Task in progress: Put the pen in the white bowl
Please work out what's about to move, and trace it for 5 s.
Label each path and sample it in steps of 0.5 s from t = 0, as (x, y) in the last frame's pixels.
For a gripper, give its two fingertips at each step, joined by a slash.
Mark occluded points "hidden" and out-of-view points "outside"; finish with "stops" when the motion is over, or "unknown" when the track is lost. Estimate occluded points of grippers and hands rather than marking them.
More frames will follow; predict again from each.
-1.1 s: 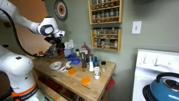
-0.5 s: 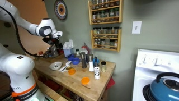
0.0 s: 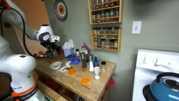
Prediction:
gripper: (58, 53)/(54, 50) (59, 53)/(54, 50) (64, 54)/(59, 52) (66, 53)/(61, 51) (70, 54)/(65, 53) (71, 56)/(67, 54) (72, 56)/(70, 55) (71, 56)/(69, 55) (72, 56)/(71, 55) (70, 55)/(69, 55) (65, 49)/(64, 49)

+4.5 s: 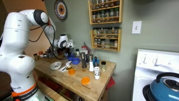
dark pen: (69, 56) (68, 53) (68, 51) (67, 50) (68, 51) (65, 53) (57, 57) (55, 58) (52, 60) (55, 62) (56, 64)
gripper: (70, 55)/(69, 55) (65, 50)/(64, 49) (64, 48)/(64, 48) (69, 50)/(68, 50) (69, 52)/(68, 52) (66, 53)/(65, 53) (57, 57)/(56, 57) (56, 58)/(55, 57) (53, 61)/(52, 61) (55, 62)/(54, 62) (57, 64)/(56, 64)

